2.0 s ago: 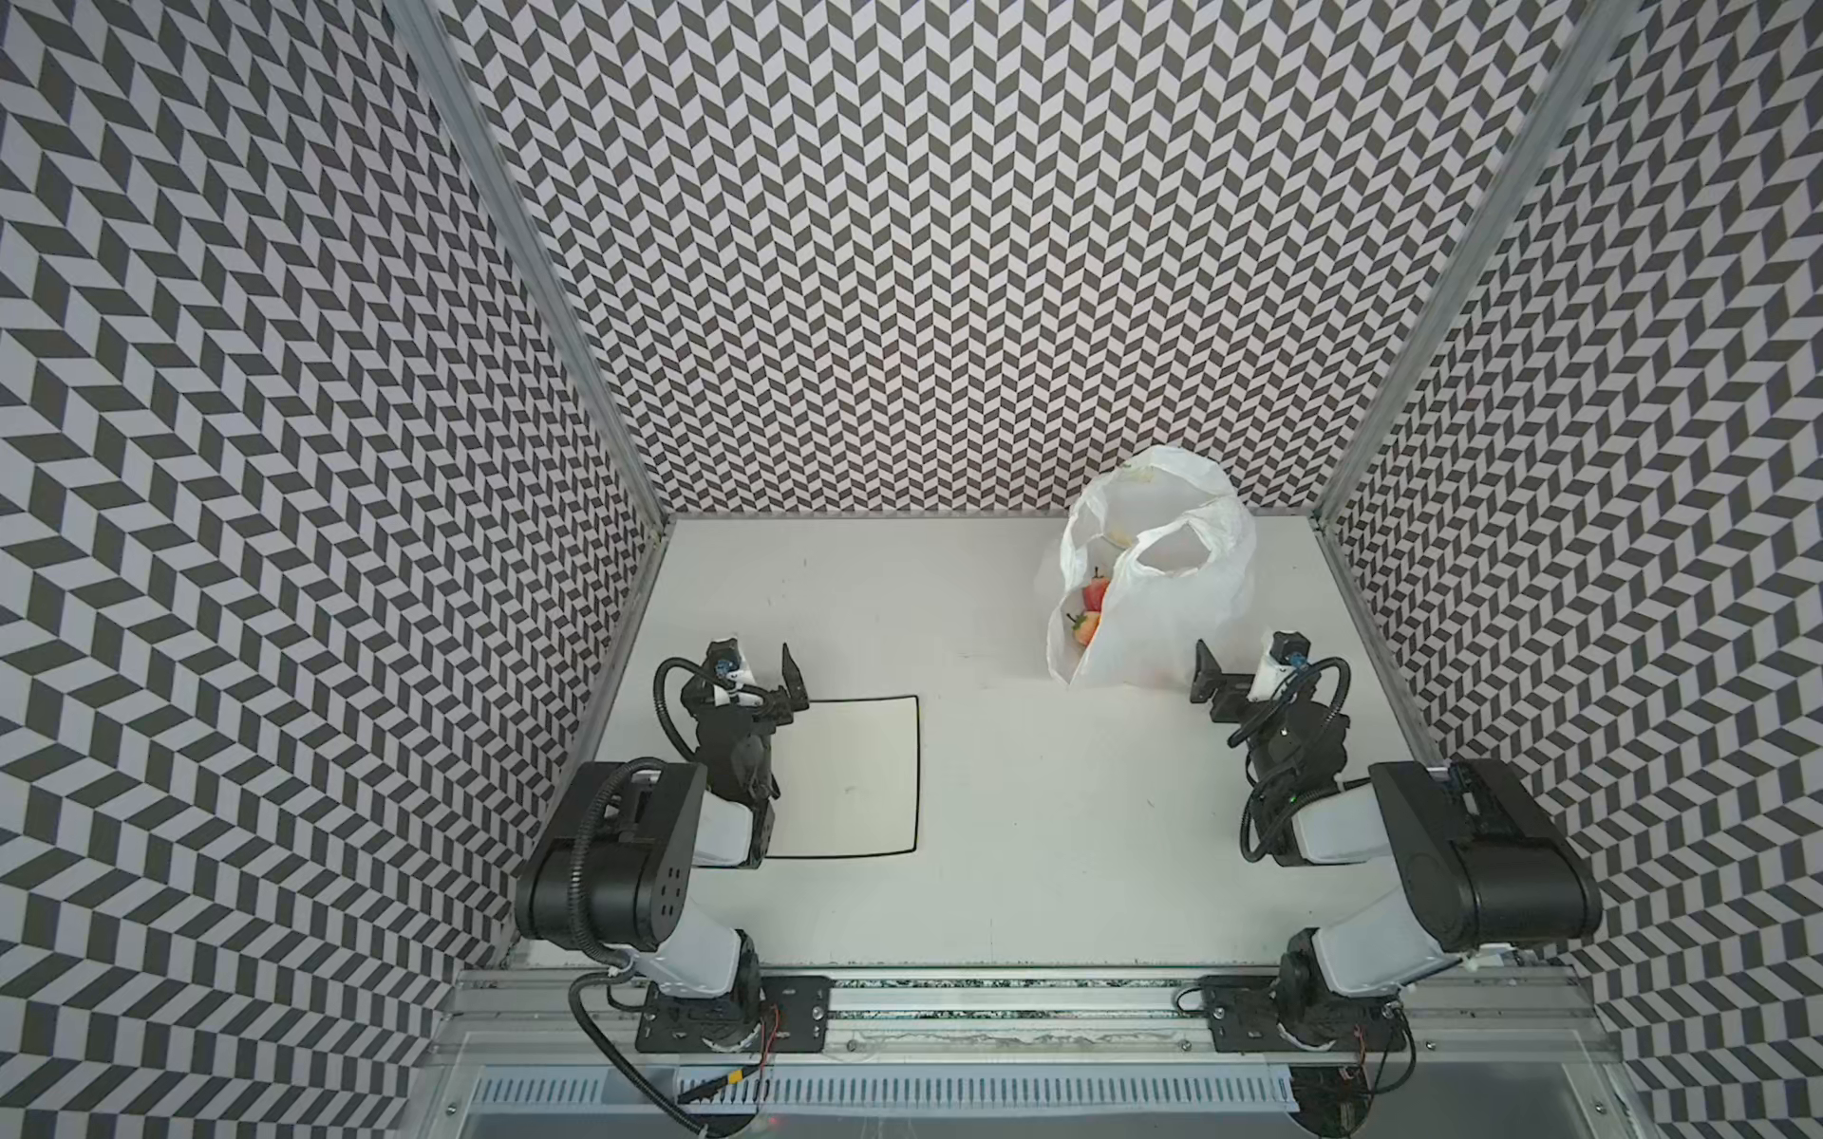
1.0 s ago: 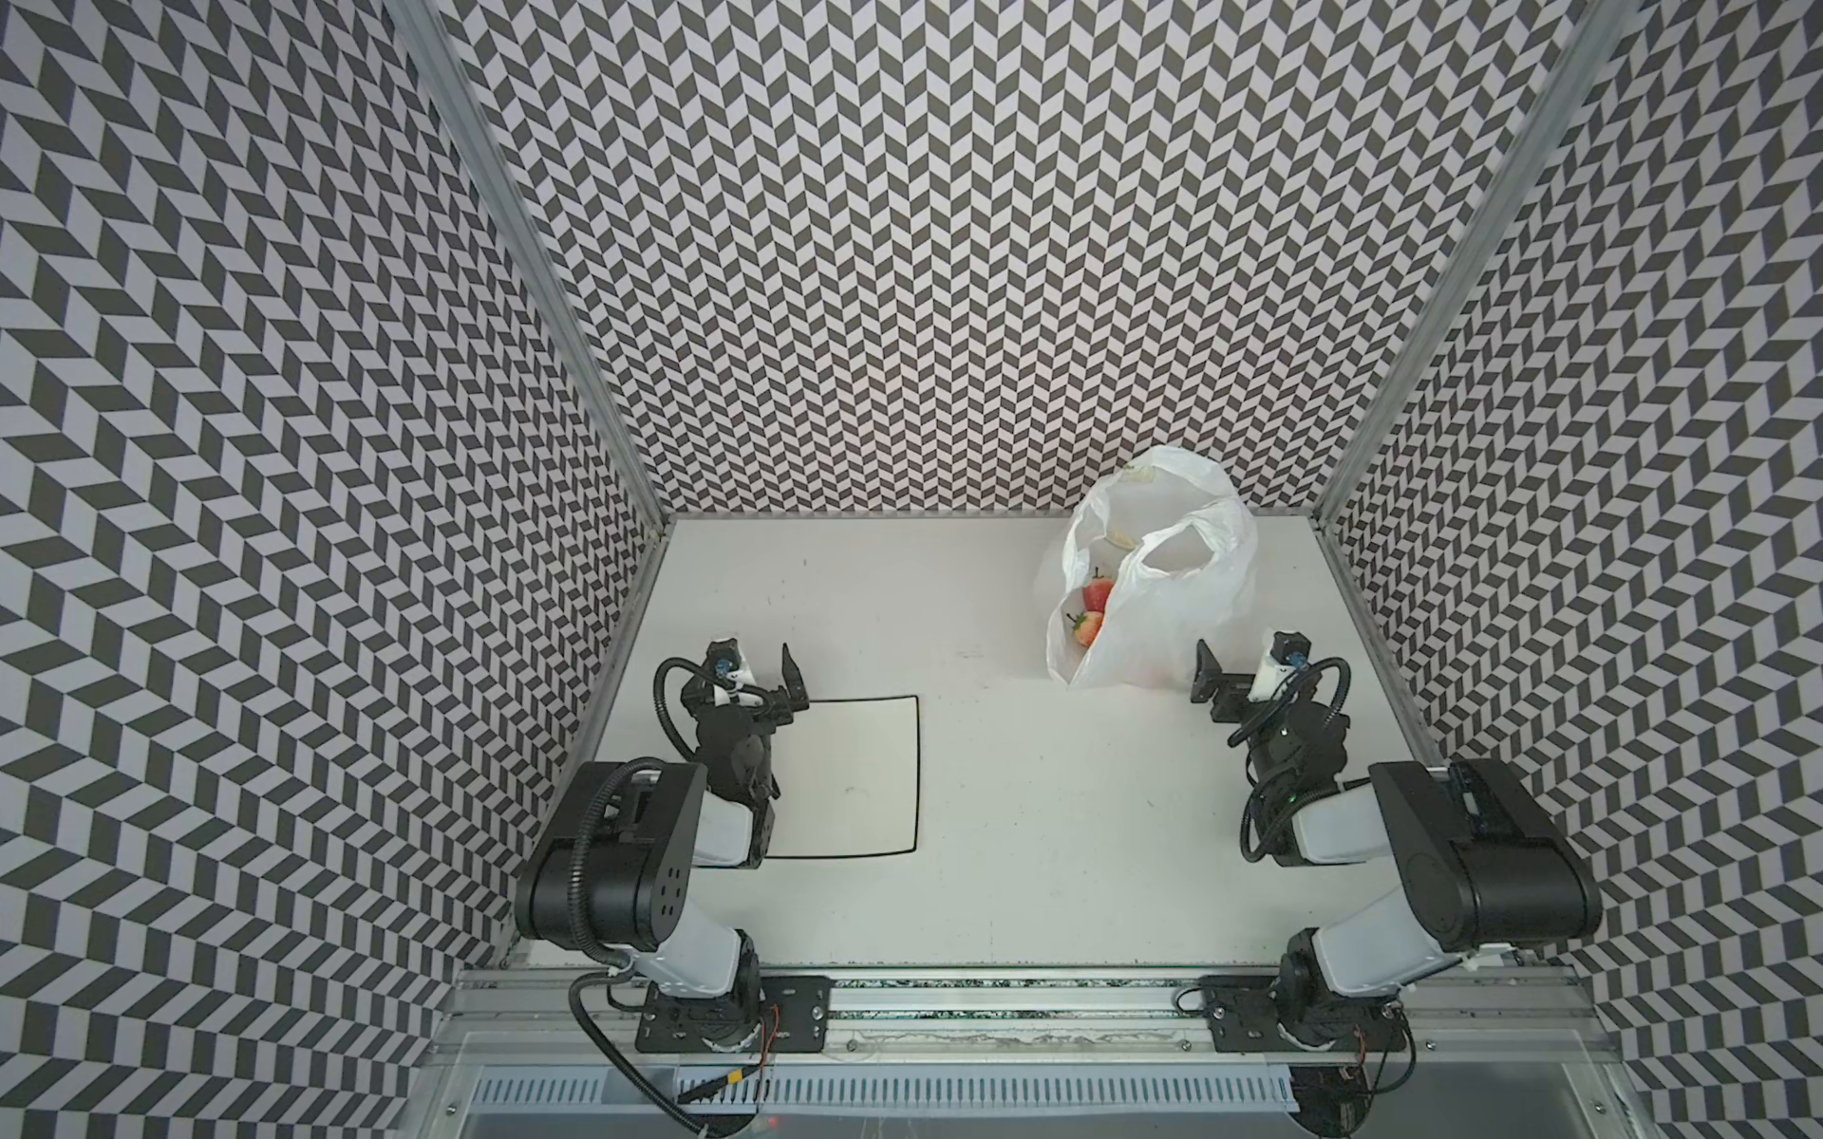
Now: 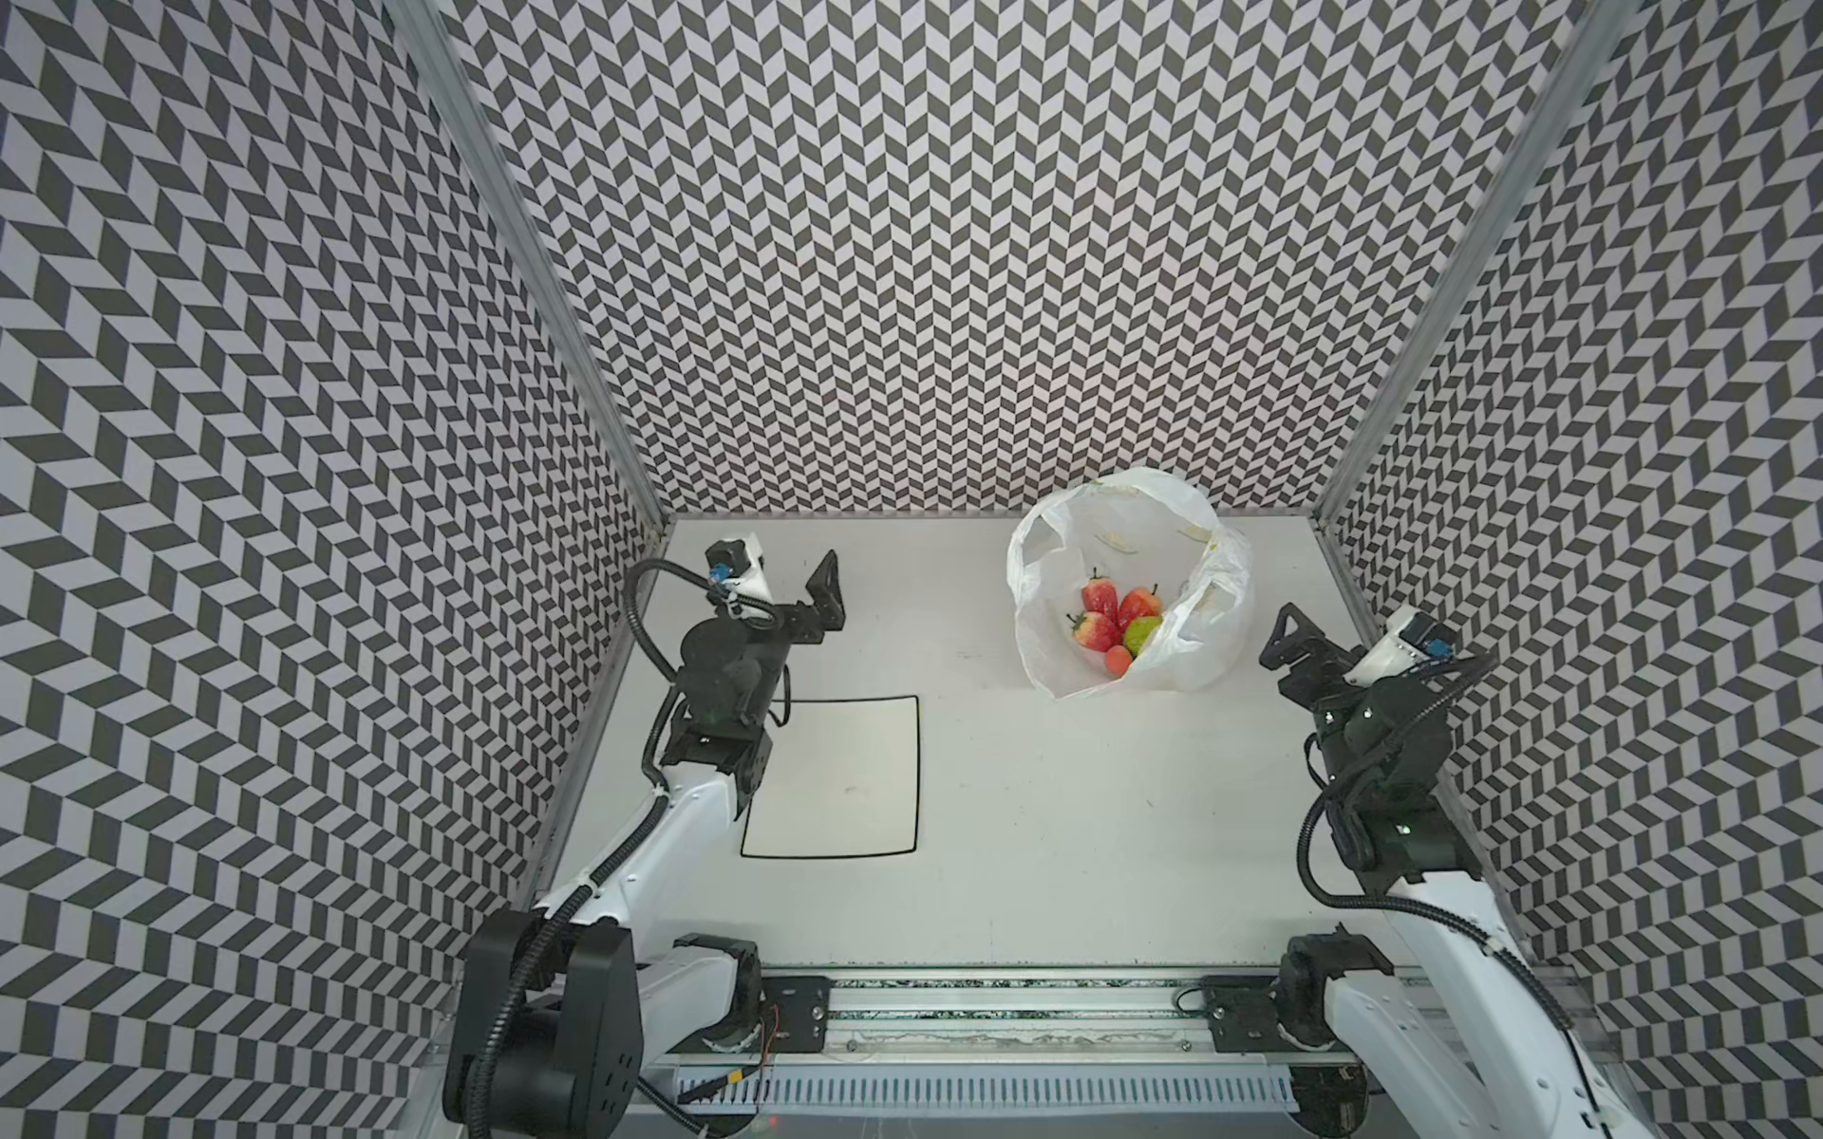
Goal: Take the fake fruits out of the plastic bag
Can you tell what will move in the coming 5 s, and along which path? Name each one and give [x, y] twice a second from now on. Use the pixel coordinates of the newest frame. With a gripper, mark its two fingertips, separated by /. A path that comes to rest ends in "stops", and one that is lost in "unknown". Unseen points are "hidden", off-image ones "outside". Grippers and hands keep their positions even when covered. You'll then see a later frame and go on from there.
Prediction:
white plastic bag: [1131, 584] [1120, 592] [1109, 600] [1094, 618] [1077, 641] [1088, 675] [1077, 661] stops
red-yellow fake strawberry: [1094, 632] [1094, 632] [1094, 632] [1079, 643] [1054, 661] [1048, 666] stops
small orange-red fake cherry: [1117, 661] [1117, 661] [1117, 661] [1106, 669] [1088, 683] [1082, 689] [1082, 689] [1082, 689] hidden hidden [1094, 695]
green fake fruit: [1145, 635] [1145, 635] [1145, 635] [1131, 642] [1108, 655] [1099, 658] [1099, 658] [1099, 658] hidden hidden hidden
small orange-red fake cherry: hidden hidden [1142, 666] [1133, 676] [1117, 692] [1114, 692] [1114, 692] [1114, 692] hidden hidden [1117, 683]
red fake pear: [1097, 595] [1097, 595] [1097, 595] [1080, 605] [1051, 621] [1043, 626] [1043, 626] [1043, 626] [1040, 632] stops
red fake apple: [1136, 607] [1136, 607] [1136, 607] [1119, 614] [1091, 626] [1080, 626] [1080, 626] [1080, 626] hidden hidden hidden
left gripper: [755, 547]/[835, 552] [860, 550]/[908, 556] [966, 554]/[982, 560] [993, 570]/[996, 576] [968, 595]/[971, 601] [971, 629]/[974, 635] [983, 626]/[986, 632] [993, 629]/[996, 635] [991, 629]/[994, 635] [991, 651]/[994, 657] [993, 665]/[996, 671]
right gripper: [1288, 604]/[1353, 638] [1229, 618]/[1289, 628] [1171, 632]/[1225, 619] [1138, 653]/[1177, 631] [1122, 678]/[1139, 658] [1191, 726]/[1199, 715] [1213, 635]/[1273, 629] [1072, 614]/[1127, 595] [1036, 687]/[1058, 640] [1025, 674]/[1049, 635] [1017, 665]/[1050, 645]

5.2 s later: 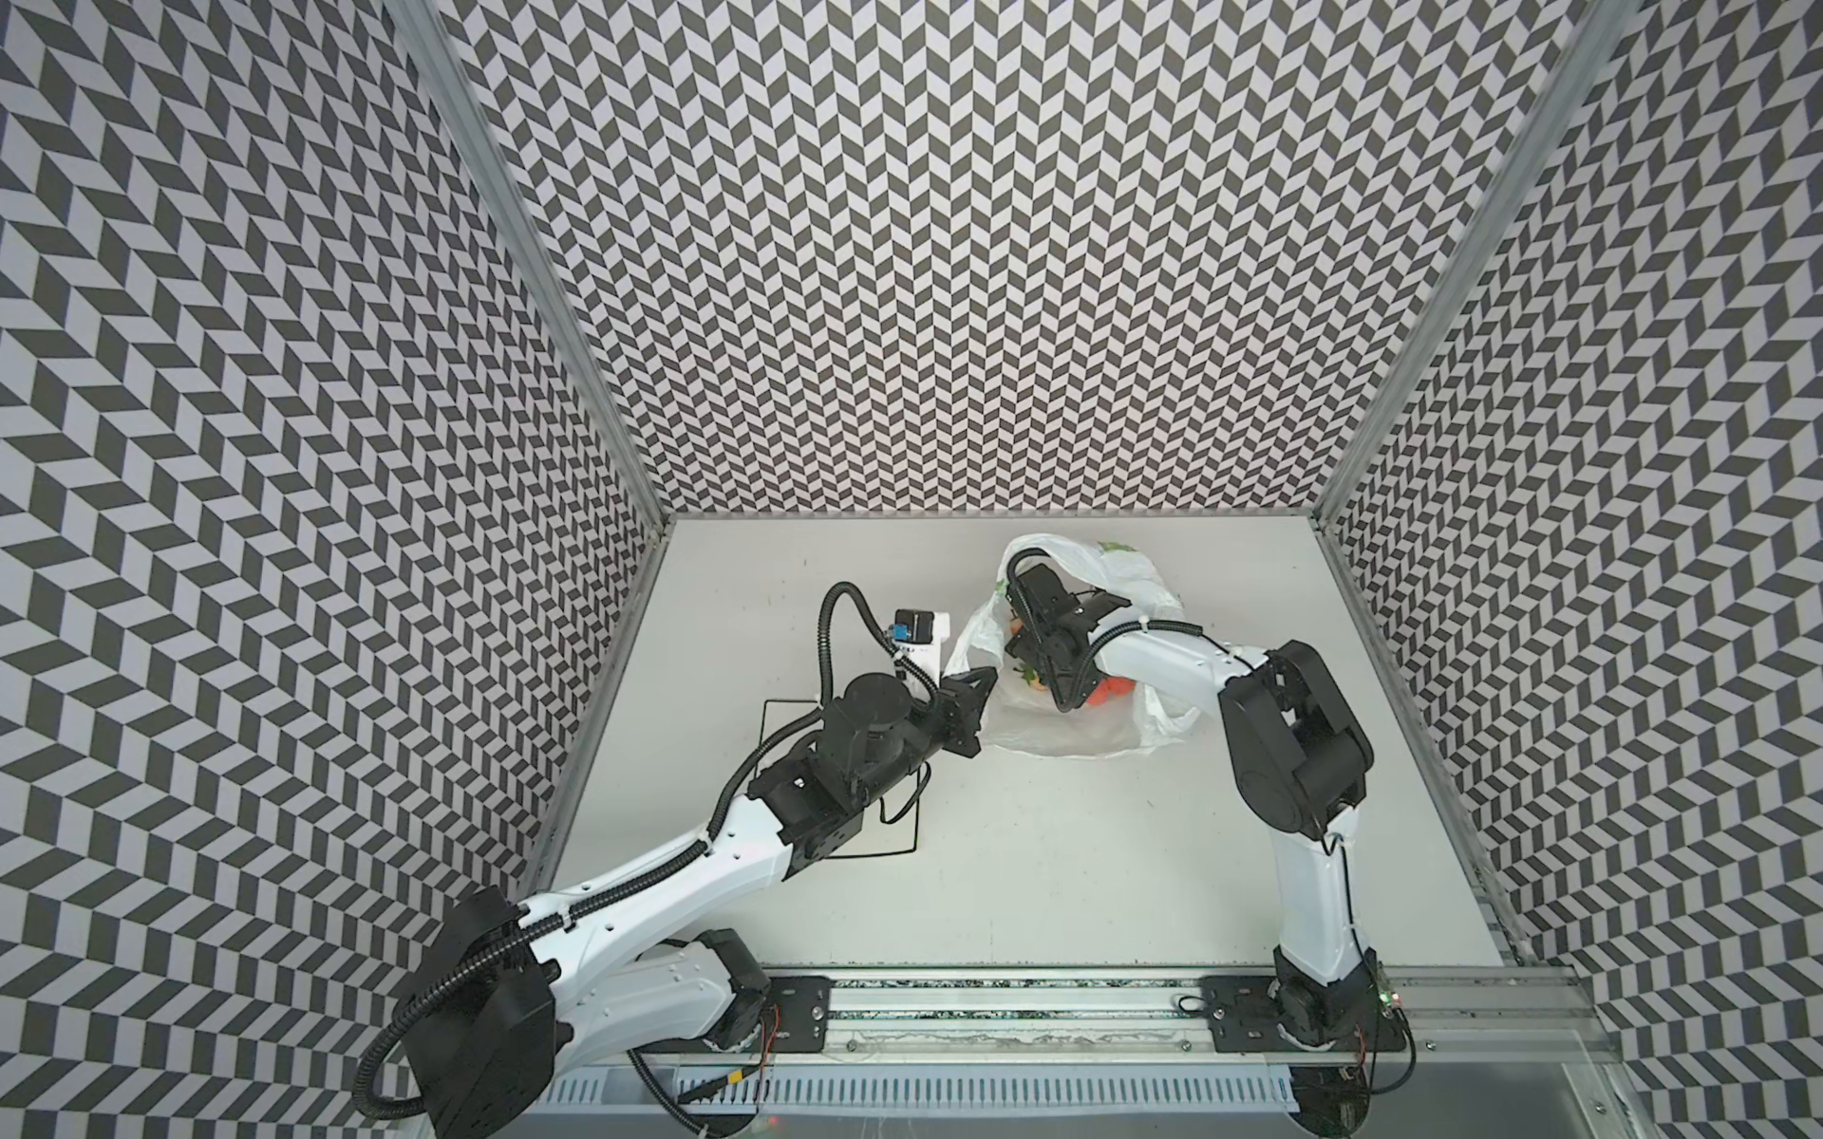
red-yellow fake strawberry: [1043, 675] [1041, 677] [1046, 684] [1052, 691] [1057, 716] [1031, 786] [933, 826] [869, 816] [869, 792] stops
left gripper: [994, 669]/[997, 675] [989, 665]/[992, 670] [983, 661]/[986, 667] [983, 662]/[988, 668] [975, 660]/[996, 659] [870, 608]/[934, 595] [742, 582]/[814, 548] [692, 594]/[757, 547] [693, 598]/[756, 552] [711, 587]/[781, 548] [803, 595]/[874, 586]
right gripper: [1014, 663]/[1051, 652] [1011, 664]/[1049, 650] [1022, 683]/[1052, 662] [1034, 700]/[1062, 672] [1036, 733]/[1076, 703] [1013, 814]/[1052, 771] [920, 854]/[951, 808] [854, 837]/[884, 796] [848, 809]/[880, 771] [862, 802]/[903, 755] [946, 760]/[996, 727]

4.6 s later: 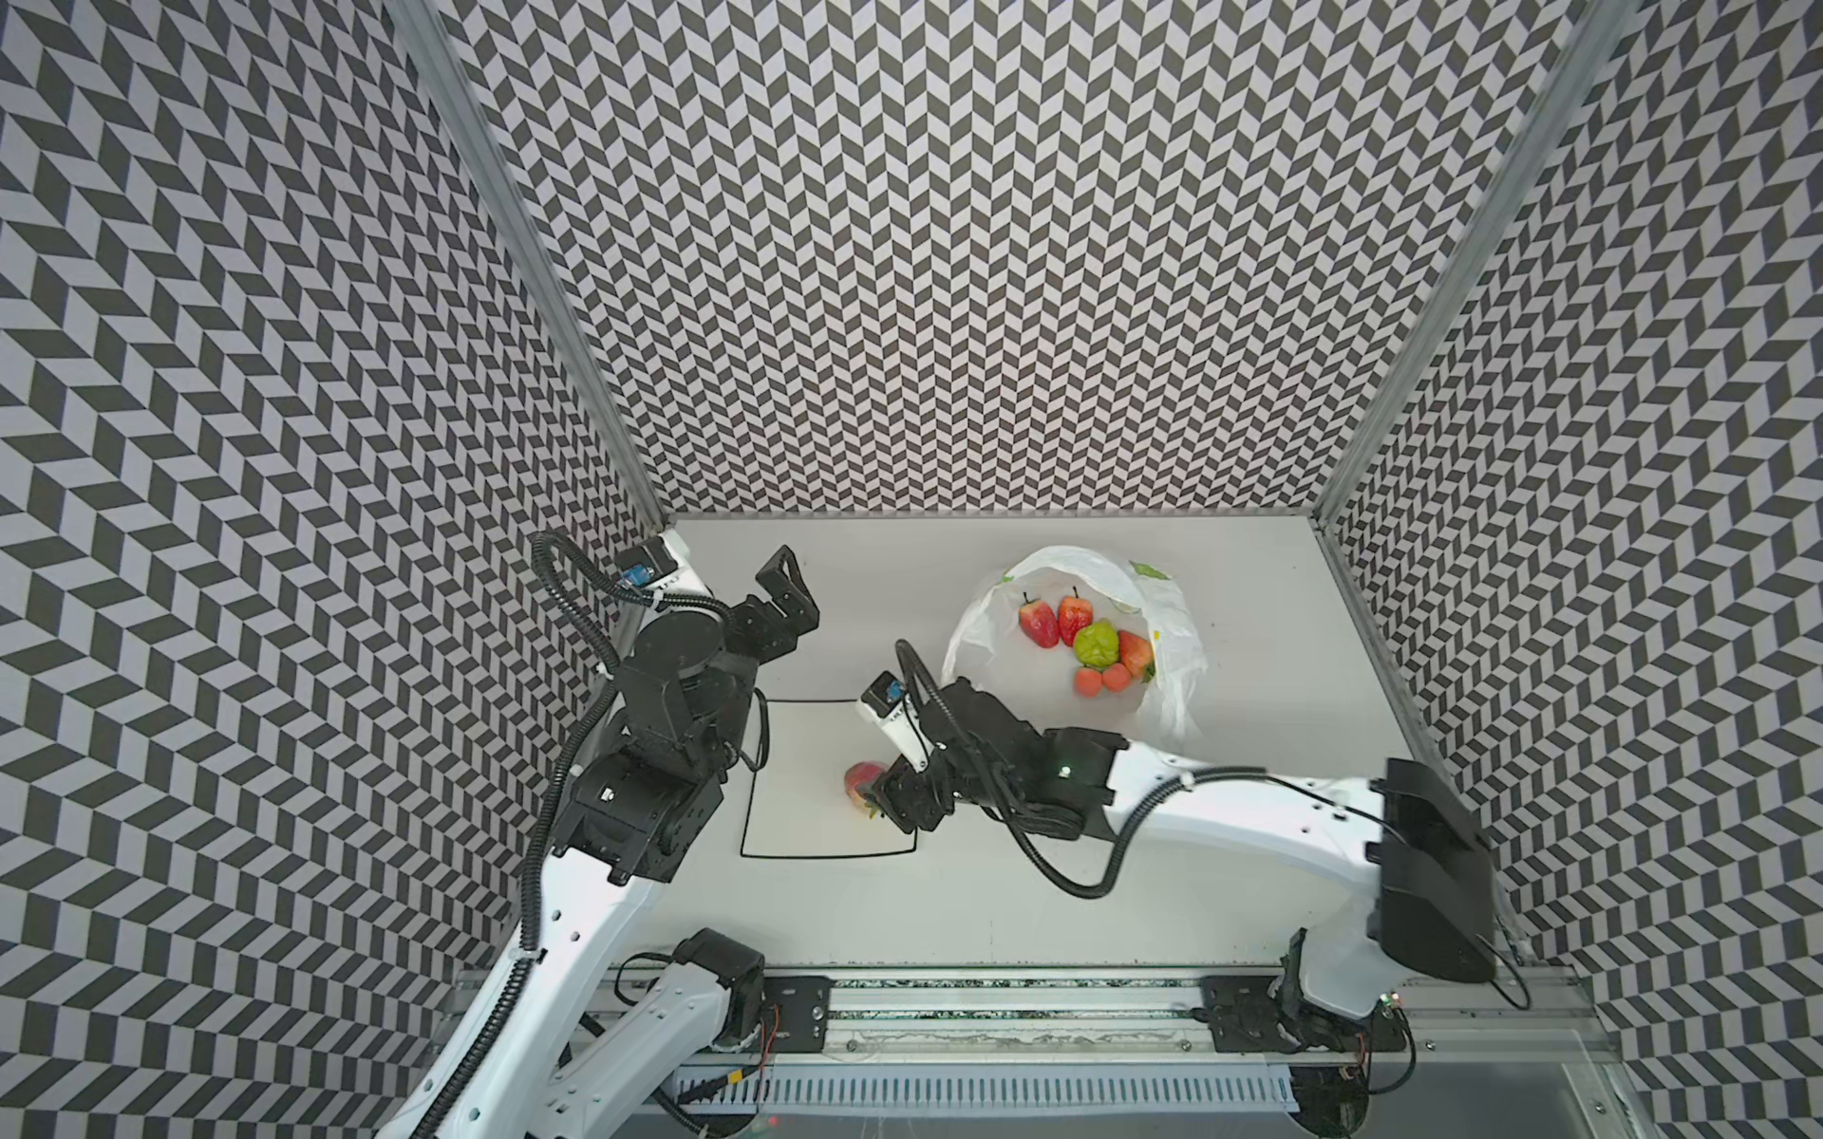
small orange-red fake cherry: [1088, 683] hidden hidden hidden hidden hidden hidden hidden [1028, 794] hidden hidden
left gripper: [715, 584]/[786, 547] [825, 598]/[896, 595] [916, 638]/[959, 646] [983, 676]/[995, 682] [1006, 687]/[1010, 693] [1006, 689]/[1009, 694] [1002, 682]/[1007, 688] [976, 667]/[994, 672] [918, 640]/[966, 644] [807, 626]/[865, 609] [687, 622]/[744, 579]
right gripper: [866, 800]/[909, 752] [966, 749]/[1018, 721] [1019, 729]/[1061, 694] [1047, 703]/[1082, 666] [1061, 685]/[1094, 659] [1062, 684]/[1090, 666] [1062, 685]/[1085, 669] [1038, 721]/[1063, 701] [1011, 771]/[1042, 751] [927, 806]/[957, 786] [824, 827]/[850, 806]

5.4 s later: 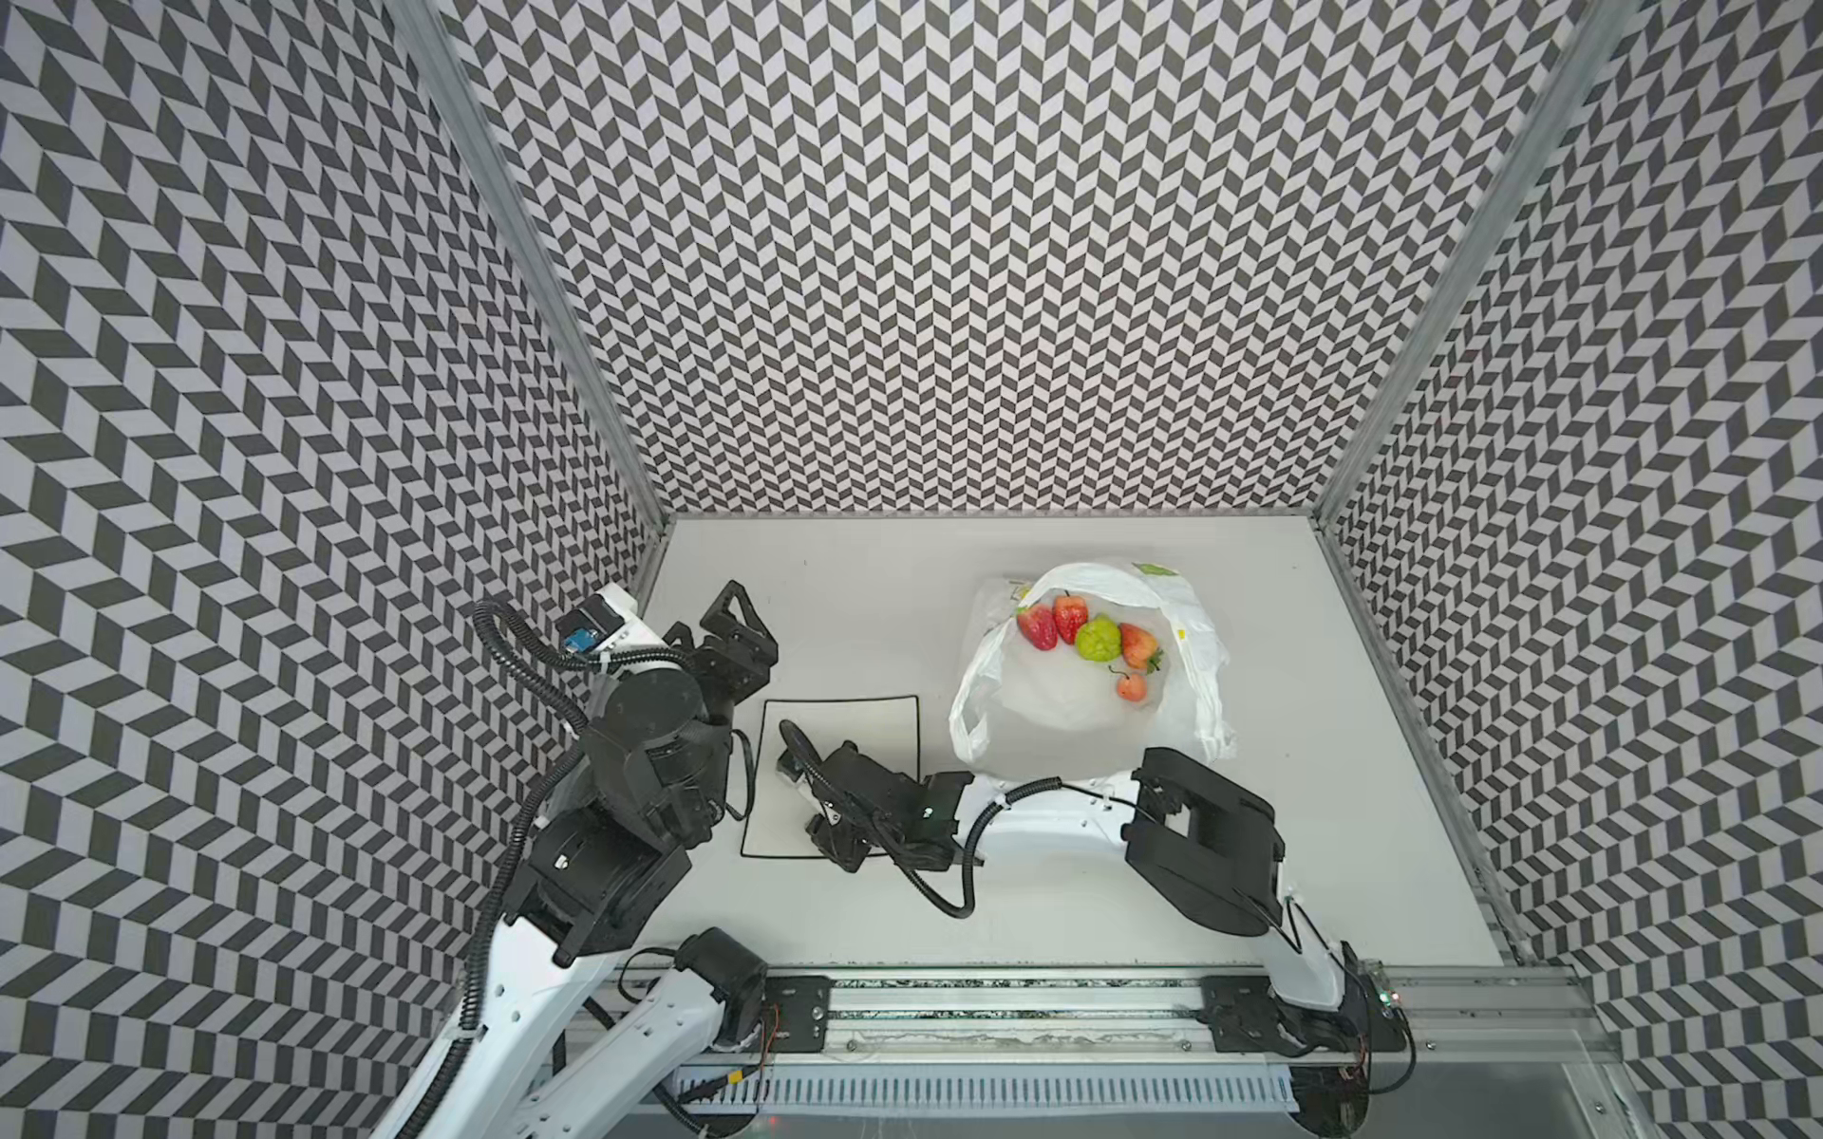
green fake fruit: [1097, 638] [1097, 638] [1097, 638] [1097, 638] [1097, 638] hidden hidden hidden [1098, 637] [1089, 651] [1085, 677]
left gripper: [678, 626]/[732, 581] [695, 615]/[754, 576] [784, 612]/[849, 597] [884, 619]/[954, 631] [965, 659]/[992, 669] [998, 671]/[1005, 678] [1007, 672]/[1013, 678] [1010, 671]/[1016, 677] [1008, 669]/[1014, 674] [1006, 663]/[1011, 668] [1007, 649]/[1012, 654]
right gripper: [806, 831]/[832, 806] [804, 828]/[842, 794] [905, 773]/[950, 748] [1019, 716]/[1070, 700] [1028, 694]/[1072, 665] [1055, 656]/[1100, 628] [1070, 631]/[1116, 612] [1074, 620]/[1118, 612] [1073, 621]/[1115, 625] [1070, 640]/[1107, 644] [1069, 667]/[1107, 664]

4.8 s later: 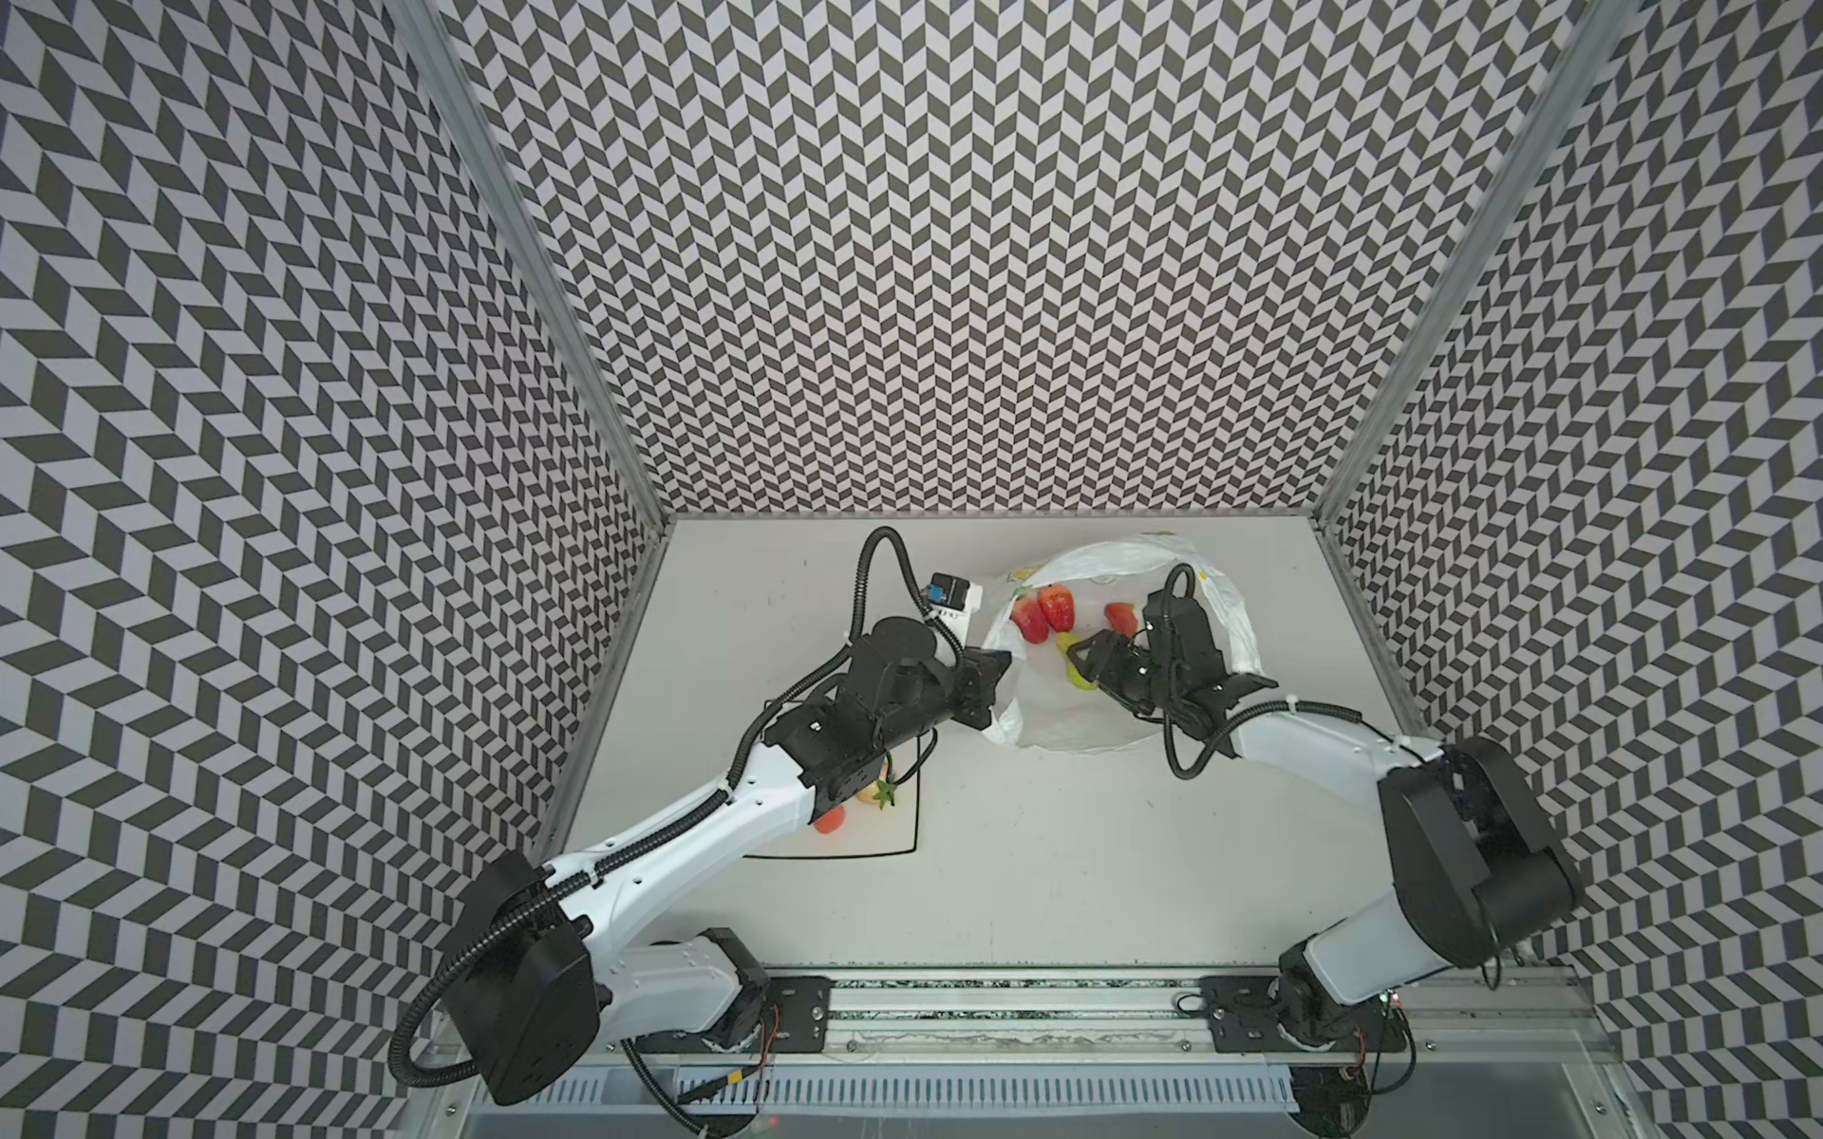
green fake fruit: [1085, 666] [1085, 692] [1108, 681] [911, 728] [858, 702] [869, 718] [866, 726] [868, 731] hidden hidden hidden
left gripper: [1006, 652]/[1011, 658] [1008, 644]/[1014, 649] [943, 598]/[1008, 609] [758, 541]/[833, 517] [707, 571]/[778, 532] [715, 598]/[784, 561] [725, 598]/[796, 562] [790, 591]/[861, 573] [929, 646]/[985, 649] [1013, 656]/[1038, 666] [1068, 605]/[1074, 613]
right gripper: [1068, 655]/[1105, 655] [1071, 686]/[1111, 678] [1094, 681]/[1136, 666] [904, 747]/[942, 714] [846, 716]/[878, 687] [848, 728]/[886, 700] [848, 712]/[902, 698] [963, 667]/[1024, 655] [1016, 692]/[1067, 663] [1052, 673]/[1095, 645] [1094, 649]/[1133, 622]

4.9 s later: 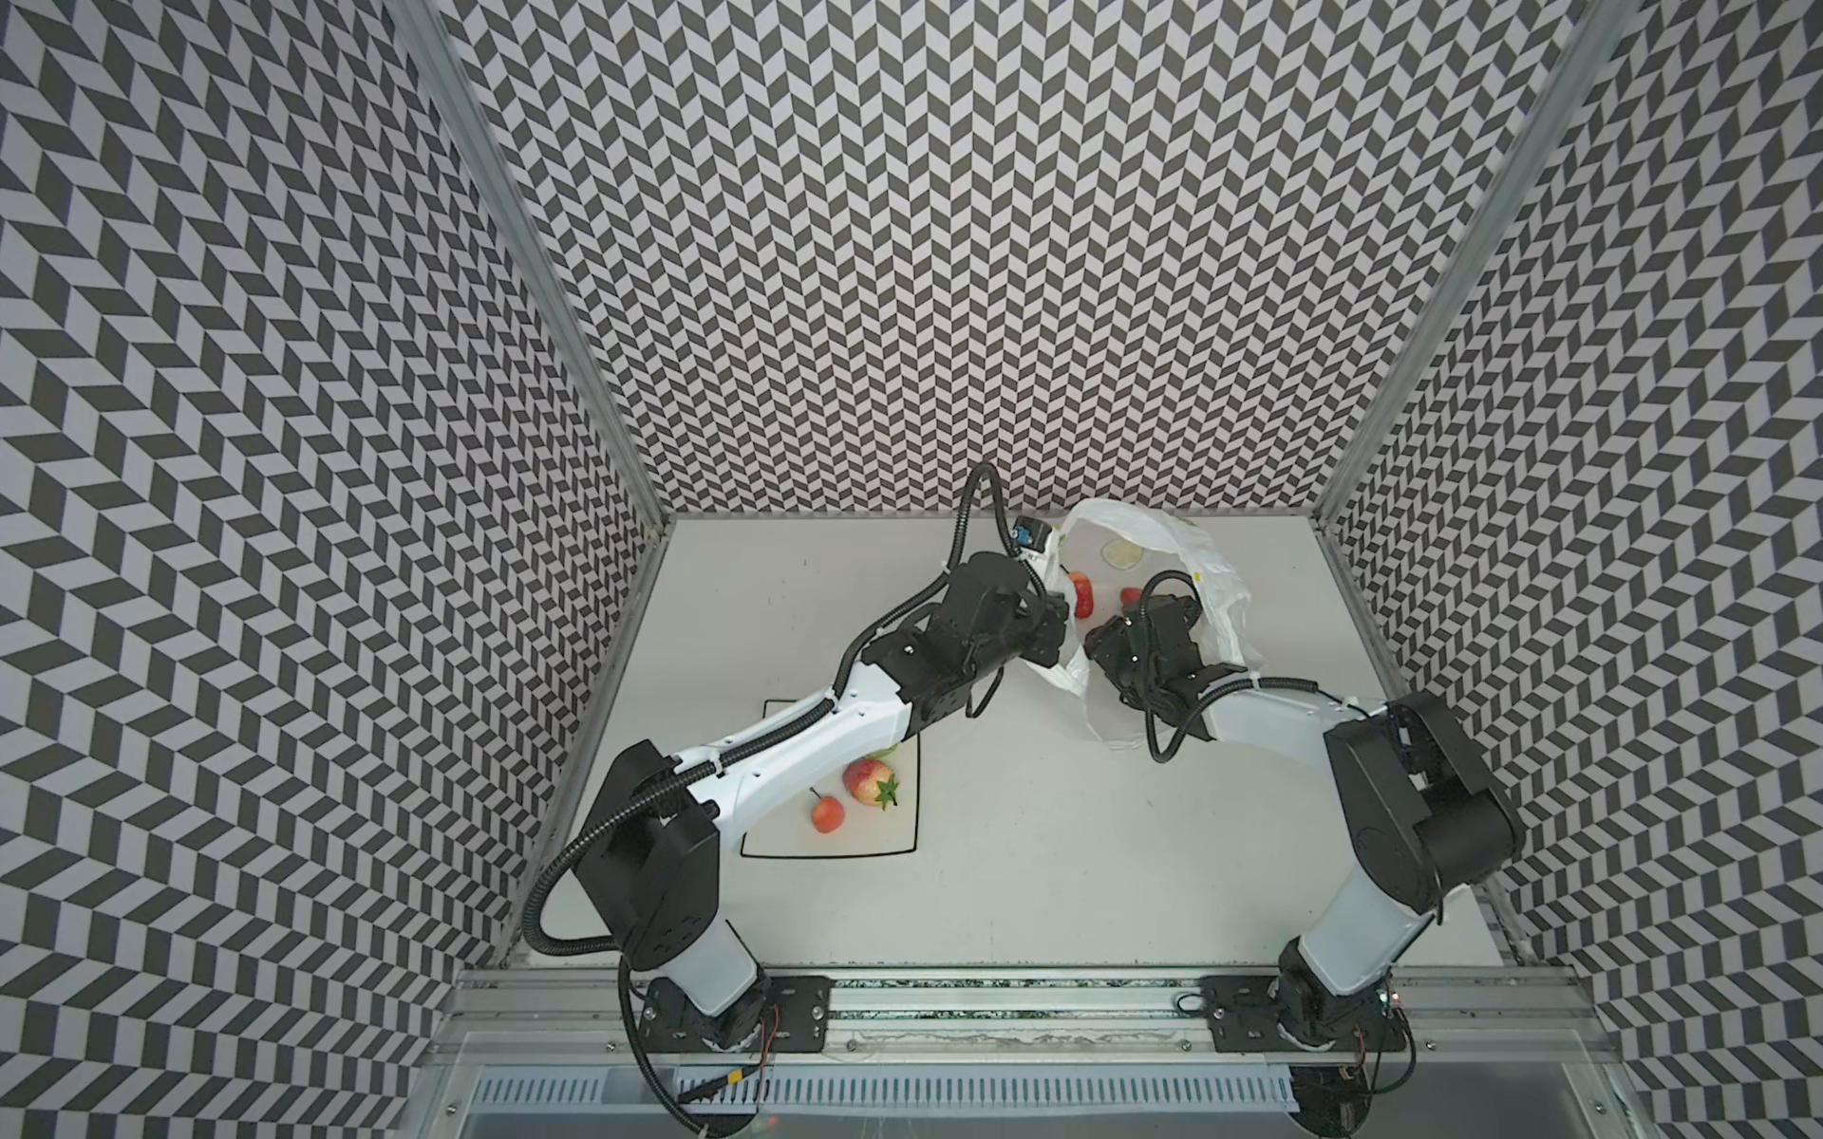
white plastic bag: [1139, 618] [1174, 666] [1128, 661] [1118, 650] stops
red fake pear: hidden [1120, 661] [1074, 646] [1058, 644] [1048, 644] [1045, 644] [1045, 644] [1043, 644] [1043, 637] stops
red fake apple: [1080, 595] [1136, 638] [1102, 638] [1088, 636] [1078, 629] [1071, 617] stops
left gripper: [1062, 595]/[1068, 604] [1091, 646]/[1097, 652] [1031, 686]/[1037, 692] [1031, 686]/[1037, 692] [1031, 686]/[1036, 691] [1029, 683]/[1034, 689] [1031, 683]/[1036, 689] [1029, 681]/[1035, 687] [1024, 671]/[1029, 677] [1024, 666]/[1030, 672] [987, 640]/[1015, 648]
right gripper: [1085, 644]/[1125, 618] [1131, 672]/[1165, 641] [1097, 644]/[1131, 615] [1080, 633]/[1115, 605] [1068, 632]/[1101, 603] [1078, 631]/[1109, 601] [1084, 622]/[1113, 601] [1083, 623]/[1107, 605] [1096, 646]/[1119, 629] [1078, 693]/[1109, 677] [1042, 763]/[1077, 743]

